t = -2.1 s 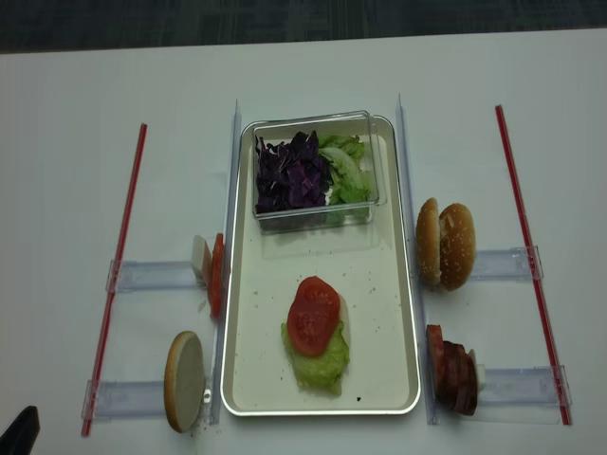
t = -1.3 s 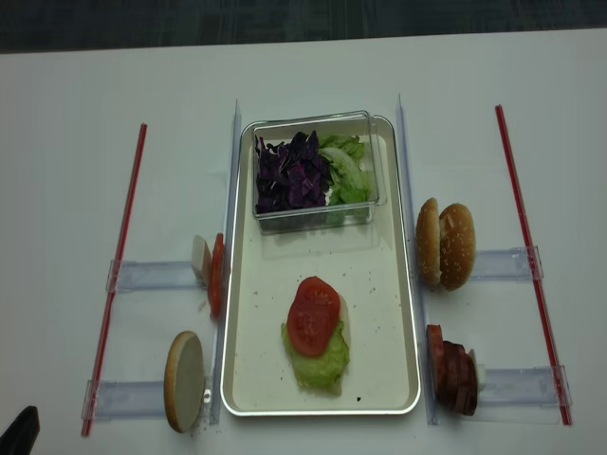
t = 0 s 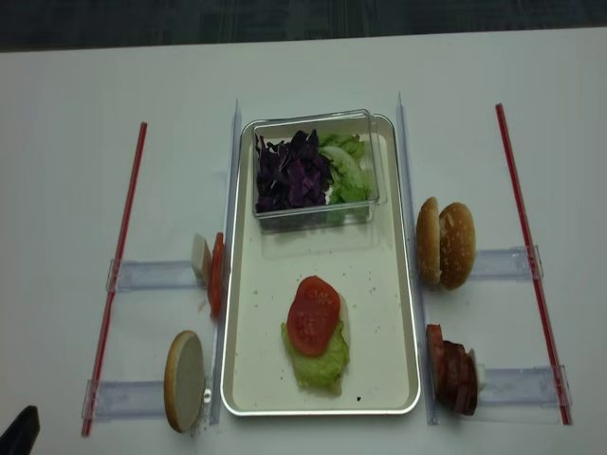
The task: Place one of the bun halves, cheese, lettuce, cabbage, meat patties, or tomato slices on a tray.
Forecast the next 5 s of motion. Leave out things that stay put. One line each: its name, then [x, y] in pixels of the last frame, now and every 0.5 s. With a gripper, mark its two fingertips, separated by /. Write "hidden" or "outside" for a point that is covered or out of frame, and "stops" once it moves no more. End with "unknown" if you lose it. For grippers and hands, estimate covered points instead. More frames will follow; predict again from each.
robot's right gripper: outside outside outside outside [601, 269]/outside [598, 272]/outside [579, 269]/outside [556, 278]/outside [504, 304]/[566, 292] [457, 347]/[518, 331] [410, 375]/[471, 360]

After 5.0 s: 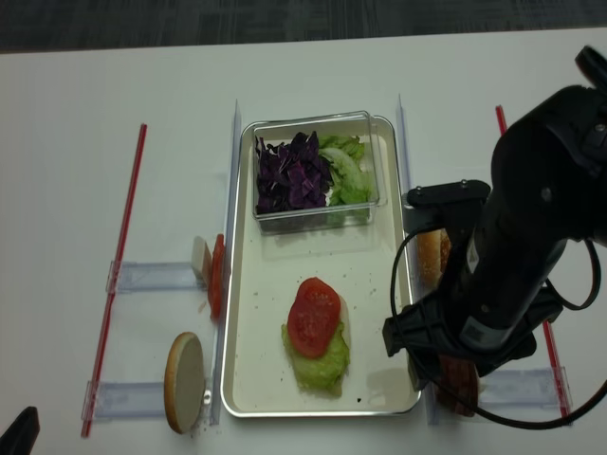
robot's right gripper: [414, 377]/[476, 361] [398, 357]/[456, 347] [385, 352]/[441, 344] [386, 349]/[442, 341] [386, 353]/[442, 345] [380, 362]/[435, 354] [383, 367]/[436, 359] [399, 367]/[439, 360] [417, 368]/[441, 362] [427, 368]/[442, 364] [429, 368]/[442, 365]

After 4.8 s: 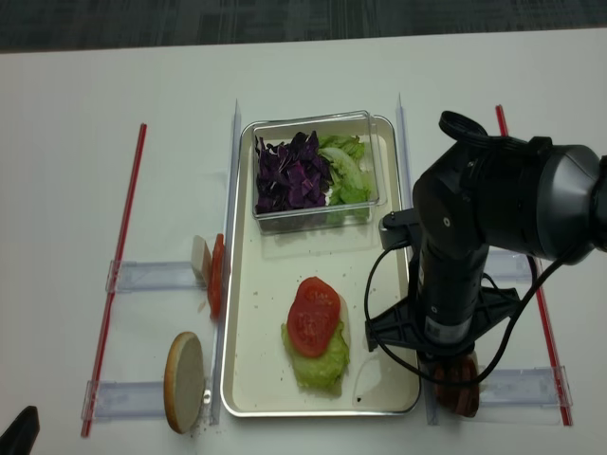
round pink meat slice: [439, 358] [438, 356] [438, 353] [435, 349] [427, 342] [419, 343] [394, 351] [360, 332] [329, 306] [319, 302] [311, 300]
robot's right gripper: [429, 368]/[441, 364] [430, 369]/[442, 365] [430, 369]/[442, 366] [424, 354]/[437, 350] [412, 336]/[424, 332] [409, 336]/[421, 332] [377, 356]/[389, 352] [331, 341]/[342, 339] [292, 312]/[302, 311] [270, 323]/[280, 322] [272, 305]/[280, 305]

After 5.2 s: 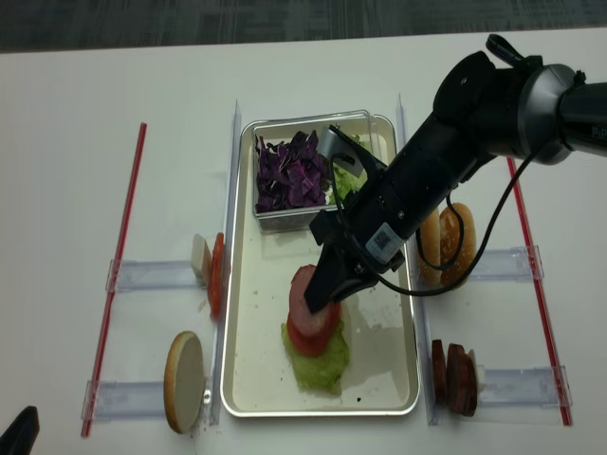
round pink meat slice: [310, 300] [314, 313] [312, 318] [311, 317] [310, 317] [310, 327] [310, 328] [314, 330] stops
robot's right gripper: [272, 307]/[280, 308] [277, 318]/[285, 318] [277, 324]/[284, 325] [276, 324]/[283, 324] [272, 323]/[280, 323] [278, 333]/[286, 333] [277, 333]/[288, 334] [270, 332]/[294, 335] [270, 332]/[295, 335] [277, 337]/[302, 340] [300, 311]/[326, 315]

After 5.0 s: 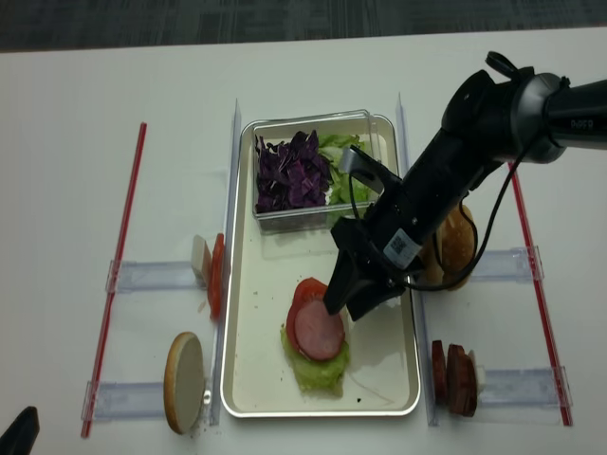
robot's right gripper: [300, 311]/[326, 315] [308, 304]/[335, 306] [314, 274]/[342, 275] [342, 213]/[375, 211] [393, 197]/[427, 190] [423, 191]/[457, 180] [477, 169]/[512, 162] [544, 153]/[582, 151] [545, 152]/[588, 149] [553, 114]/outside outside

